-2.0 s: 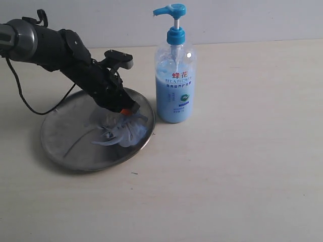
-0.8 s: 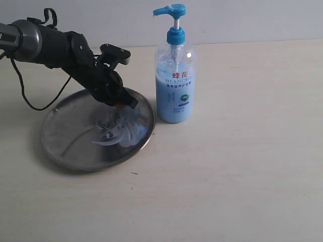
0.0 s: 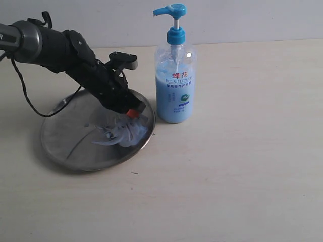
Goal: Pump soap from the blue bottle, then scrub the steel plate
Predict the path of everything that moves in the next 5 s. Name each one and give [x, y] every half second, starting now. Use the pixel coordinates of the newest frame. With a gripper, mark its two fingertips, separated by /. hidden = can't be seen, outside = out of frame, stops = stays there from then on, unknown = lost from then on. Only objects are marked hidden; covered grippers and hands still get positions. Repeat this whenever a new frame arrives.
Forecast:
black gripper with orange tips: [134, 117]/[136, 115] [129, 108]/[131, 106] [120, 112]/[122, 111] [132, 120]/[134, 118] [130, 121]/[132, 119] [128, 123]/[130, 120] [129, 116]/[131, 115] [128, 109]/[130, 107] [122, 112]/[124, 110] [126, 121]/[129, 119] [134, 120]/[136, 118]

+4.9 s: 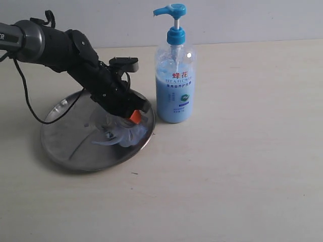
black gripper with orange tips: [137, 123]/[139, 121] [126, 113]/[128, 111] [126, 114]/[128, 112] [130, 122]/[132, 120] [116, 107]/[118, 106] [120, 115]/[122, 114] [124, 123]/[126, 122] [120, 113]/[122, 111] [117, 106]/[119, 104] [123, 110]/[125, 108] [137, 117]/[139, 115]

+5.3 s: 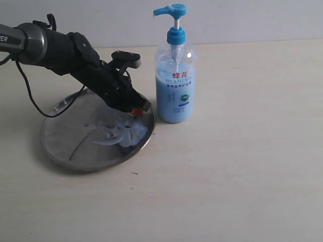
black gripper with orange tips: [138, 115]/[140, 113] [137, 117]/[139, 115] [137, 118]/[139, 116] [136, 112]/[138, 111] [135, 108]/[137, 106] [137, 115]/[139, 113] [132, 115]/[134, 113] [122, 106]/[124, 104] [121, 104]/[123, 103] [132, 110]/[134, 108] [135, 111]/[137, 110]

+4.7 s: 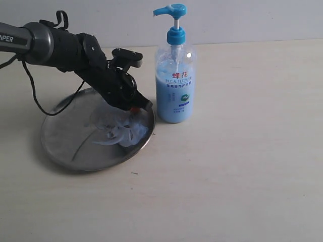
black gripper with orange tips: [136, 112]/[138, 110] [135, 111]/[137, 109] [132, 110]/[134, 108] [125, 107]/[127, 106] [131, 108]/[133, 106] [136, 107]/[138, 106] [128, 103]/[130, 102] [120, 93]/[122, 91] [104, 71]/[106, 69] [70, 52]/[72, 46] outside

